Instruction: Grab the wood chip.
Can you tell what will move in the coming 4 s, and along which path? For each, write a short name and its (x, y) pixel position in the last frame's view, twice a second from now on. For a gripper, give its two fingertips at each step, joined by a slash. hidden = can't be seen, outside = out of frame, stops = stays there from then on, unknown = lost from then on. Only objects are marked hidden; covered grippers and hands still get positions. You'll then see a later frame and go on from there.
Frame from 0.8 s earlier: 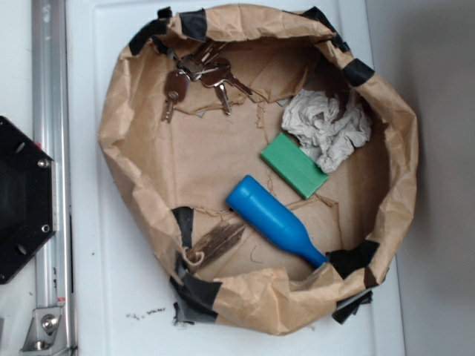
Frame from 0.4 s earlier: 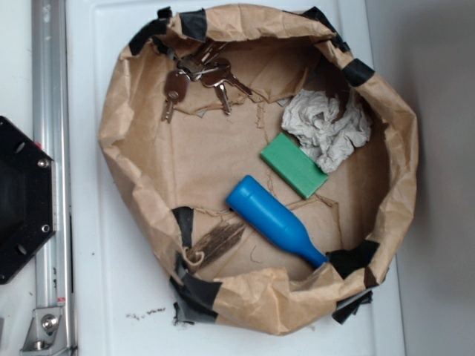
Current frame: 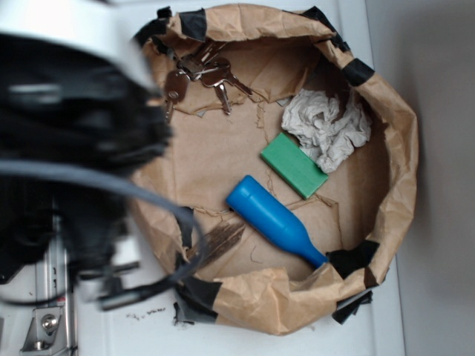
brown wood chip: (217, 243) (217, 243) (217, 243) hidden hidden hidden hidden hidden (206, 169)
robot's right gripper: (110, 129)/(126, 222) (169, 151)/(209, 220) (216, 182)/(254, 240) (211, 237)/(242, 293) (207, 248)/(232, 299) (209, 251)/(223, 284) (207, 248)/(221, 281) (201, 181)/(206, 222) (194, 127)/(194, 185)

